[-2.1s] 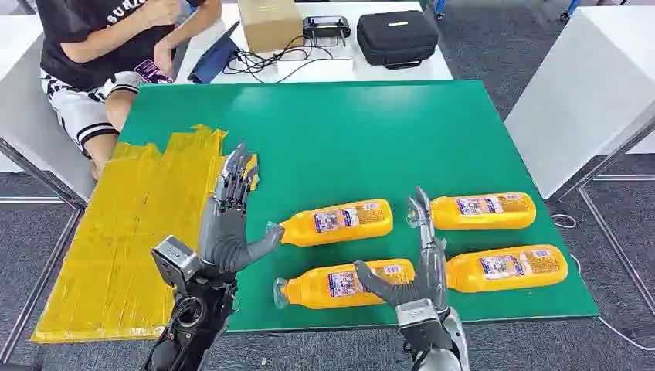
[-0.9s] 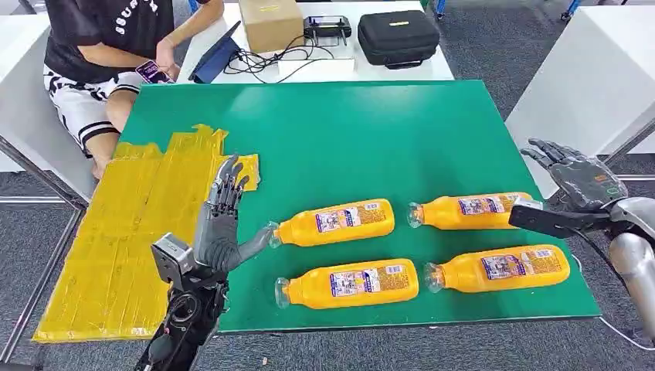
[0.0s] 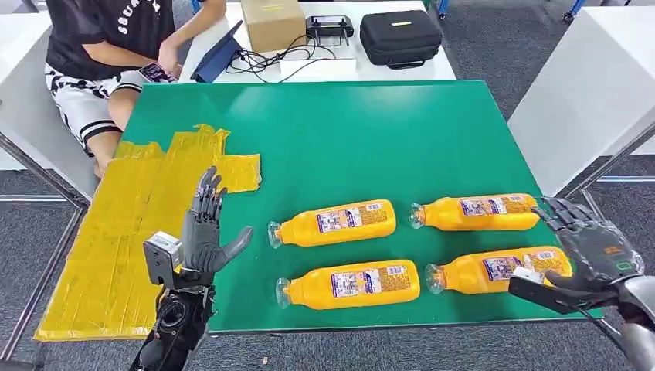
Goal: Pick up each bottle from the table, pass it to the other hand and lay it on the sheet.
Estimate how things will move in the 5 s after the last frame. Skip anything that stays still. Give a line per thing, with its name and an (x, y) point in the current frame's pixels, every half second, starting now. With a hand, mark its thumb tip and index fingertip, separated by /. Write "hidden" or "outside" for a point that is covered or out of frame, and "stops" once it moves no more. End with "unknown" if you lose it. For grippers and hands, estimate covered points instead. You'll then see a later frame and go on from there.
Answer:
orange detergent bottle: (501, 270) (501, 270) (501, 270) (501, 270) (499, 272) (473, 257) (447, 243) (414, 223) (375, 189) (331, 180) (293, 189)
orange detergent bottle: (350, 285) (350, 285) (350, 285) (350, 285) (350, 285) (338, 286) (326, 288) stops
left robot hand: (250, 230)/(214, 167) (256, 228)/(222, 168) (262, 223)/(230, 165) (265, 223)/(233, 167) (263, 225)/(232, 172) (267, 227)/(234, 176) (270, 228)/(236, 181) (284, 237)/(253, 180) (311, 233)/(282, 158) (317, 228)/(288, 149) (307, 227)/(276, 155)
right robot hand: (548, 276)/(533, 209) (567, 289)/(572, 226) (571, 293)/(576, 245) (528, 285)/(525, 240) (513, 285)/(515, 241) (494, 277)/(492, 231) (475, 270)/(468, 220) (434, 259)/(442, 207) (378, 226)/(401, 176) (335, 218)/(355, 163) (308, 234)/(319, 169)
human hand on the left: (155, 64)/(159, 72) (152, 63)/(157, 71) (168, 65)/(167, 74) (166, 64)/(163, 73) (168, 56)/(167, 67) (136, 85)/(133, 103) (105, 114)/(99, 139) (112, 140)/(102, 161) (116, 145)/(105, 166) (133, 124)/(129, 142) (162, 90)/(167, 103)

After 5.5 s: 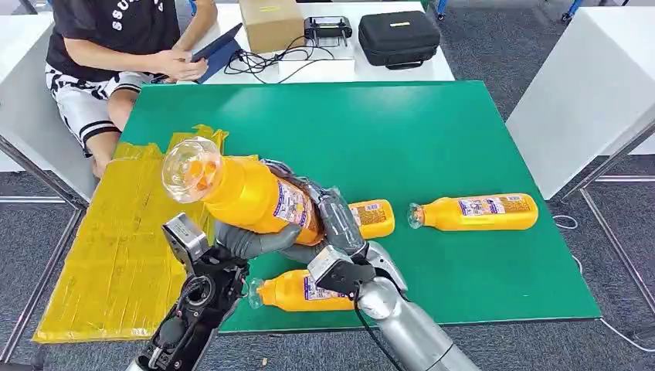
orange detergent bottle: (256, 199) (242, 189) (221, 176) (205, 177) (186, 195) (174, 201) (184, 182) (189, 171) (194, 160) (204, 143) (229, 105)
tablet in blue cover: (213, 54) (188, 50) (160, 54) (152, 92) (153, 96) (156, 90) stops
left robot hand: (298, 226)/(265, 162) (287, 213)/(254, 158) (258, 199)/(231, 150) (207, 207)/(196, 153) (197, 214)/(192, 171) (191, 218)/(176, 169) (207, 210)/(185, 152) (219, 209)/(195, 150) (232, 209)/(206, 148) (239, 208)/(211, 145) (226, 206)/(194, 136)
right robot hand: (281, 249)/(283, 175) (284, 249)/(297, 173) (308, 245)/(349, 170) (397, 222)/(495, 173) (422, 215)/(528, 173) (423, 206)/(520, 164) (431, 202)/(493, 154) (448, 214)/(490, 163) (466, 225)/(486, 171) (481, 234)/(484, 180) (485, 232)/(491, 188)
human hand on the left: (191, 55)/(206, 64) (162, 53)/(181, 59) (122, 57)/(146, 63) (111, 86)/(138, 96) (111, 90)/(139, 99) (115, 86)/(142, 94) (110, 107)/(117, 132) (137, 111)/(139, 140) (165, 115)/(161, 147) (194, 115)/(186, 148) (228, 101)/(223, 126)

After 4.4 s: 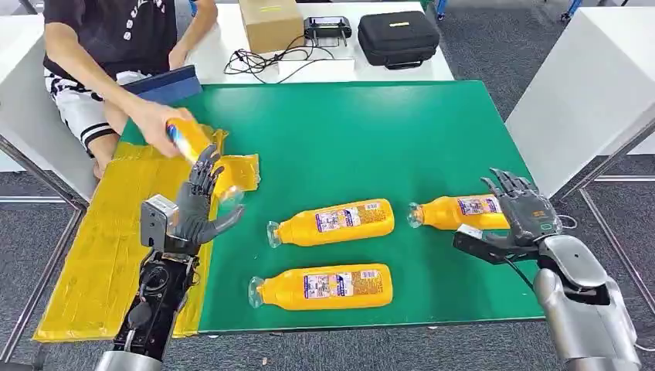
orange detergent bottle: (199, 151) (224, 112) (250, 74) (259, 55) stops
orange detergent bottle: (476, 212) (479, 213) (482, 214) (500, 219) (503, 222) (494, 224) (427, 192) (359, 160) (293, 180) (307, 166) (341, 142)
left robot hand: (242, 208)/(214, 147) (228, 206)/(198, 138) (215, 205)/(182, 129) (214, 204)/(182, 126) (222, 199)/(190, 124) (224, 199)/(192, 125) (249, 203)/(216, 120) (273, 207)/(239, 116) (262, 209)/(225, 108) (259, 210)/(221, 114) (257, 211)/(220, 123)
right robot hand: (480, 235)/(483, 178) (484, 233)/(489, 186) (488, 230)/(496, 194) (506, 238)/(522, 206) (514, 243)/(530, 215) (508, 247)/(523, 216) (427, 218)/(456, 185) (347, 190)/(389, 154) (285, 215)/(321, 171) (295, 202)/(338, 156) (323, 178)/(377, 133)
human hand on the left: (187, 118)/(178, 153) (221, 104)/(216, 131) (255, 91)/(253, 108) (262, 83)/(266, 97) (90, 64)/(89, 83) (120, 108)/(116, 128) stops

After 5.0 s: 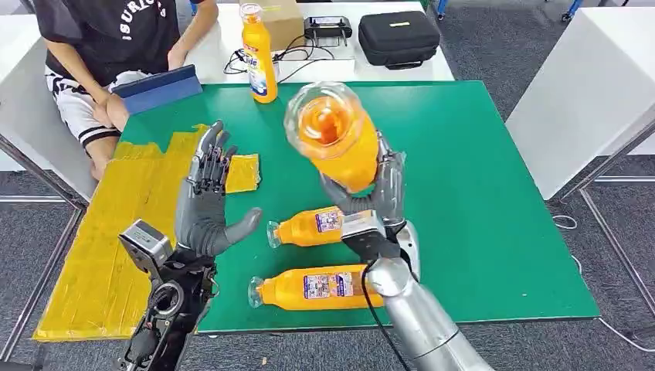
orange detergent bottle: (341, 142) (352, 129) (238, 177) (217, 181) (213, 182) (201, 181) (165, 168) (168, 173) (191, 179) (194, 184) (191, 190)
left robot hand: (257, 211)/(220, 123) (257, 215)/(218, 126) (258, 208)/(222, 116) (250, 200)/(207, 110) (246, 199)/(207, 121) (235, 194)/(201, 141) (198, 174)/(153, 128) (196, 201)/(169, 133) (216, 203)/(218, 157) (217, 208)/(224, 171) (224, 207)/(247, 161)
right robot hand: (323, 178)/(377, 133) (338, 165)/(393, 125) (269, 212)/(262, 154) (253, 216)/(243, 157) (250, 216)/(239, 158) (255, 215)/(252, 154) (295, 197)/(321, 123) (331, 181)/(376, 110) (356, 169)/(406, 96) (355, 167)/(402, 95) (351, 174)/(386, 101)

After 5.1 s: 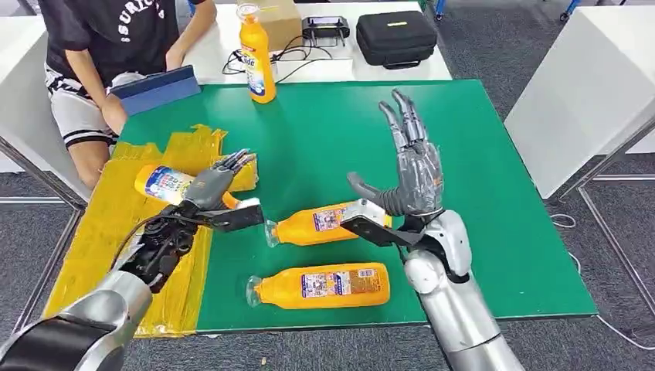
orange detergent bottle: (190, 192) (192, 194) (192, 194) (192, 194) (193, 194) (194, 193) (208, 139) (205, 76) (212, 70) (219, 71) (226, 71)
orange detergent bottle: (332, 223) (332, 223) (332, 223) (332, 223) (331, 223) (330, 223) (327, 223) (353, 159) (349, 140) (309, 152) (261, 167)
left robot hand: (227, 206)/(255, 156) (224, 183)/(187, 94) (225, 185)/(182, 99) (221, 192)/(176, 110) (224, 200)/(182, 121) (227, 201)/(188, 123) (227, 198)/(188, 123) (247, 210)/(211, 135) (285, 211)/(258, 131) (288, 200)/(261, 118) (282, 187)/(252, 104)
right robot hand: (351, 176)/(382, 104) (356, 204)/(335, 148) (358, 220)/(336, 167) (353, 236)/(335, 183) (355, 241)/(350, 189) (353, 242)/(349, 198) (351, 239)/(351, 201) (370, 204)/(385, 159) (357, 193)/(385, 147) (321, 204)/(343, 154) (281, 218)/(293, 163)
human hand on the left: (125, 114)/(119, 133) (125, 114)/(119, 133) (125, 114)/(119, 133) (123, 119)/(117, 138) (122, 143)/(115, 158) (157, 156)/(141, 183) (194, 98)/(187, 129) (213, 86)/(224, 106) (225, 93)/(235, 108) (230, 95)/(234, 109) (233, 95)/(232, 110)

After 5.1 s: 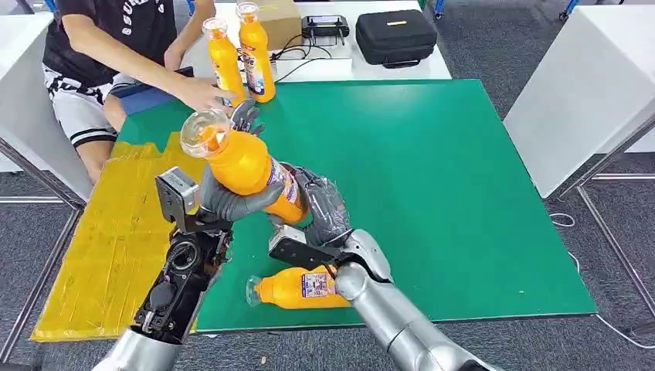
orange detergent bottle: (252, 170) (244, 174) (191, 151) (169, 160) (179, 159) (189, 158) (199, 157) (196, 164) stops
left robot hand: (280, 184)/(250, 101) (273, 187)/(261, 128) (227, 157)/(190, 127) (202, 179)/(196, 128) (200, 175)/(195, 124) (198, 170)/(194, 121) (196, 165)/(193, 117) (185, 169)/(190, 116) (183, 173)/(190, 119) (183, 178)/(190, 126) (183, 182)/(190, 130)
right robot hand: (273, 220)/(283, 165) (270, 224)/(278, 170) (316, 215)/(350, 143) (357, 230)/(374, 156) (346, 263)/(351, 189) (335, 297)/(328, 221) (323, 331)/(305, 254) (338, 349)/(307, 275) (346, 347)/(318, 278) (345, 333)/(328, 268) (343, 323)/(334, 261)
human hand on the left: (233, 95)/(231, 111) (234, 95)/(230, 111) (234, 95)/(232, 112) (235, 96)/(232, 112) (234, 98)/(232, 112) (233, 100)/(231, 113) (231, 102)/(230, 114) (210, 116)/(200, 129) (205, 121)/(194, 137) (204, 124)/(194, 138) (203, 126)/(194, 138)

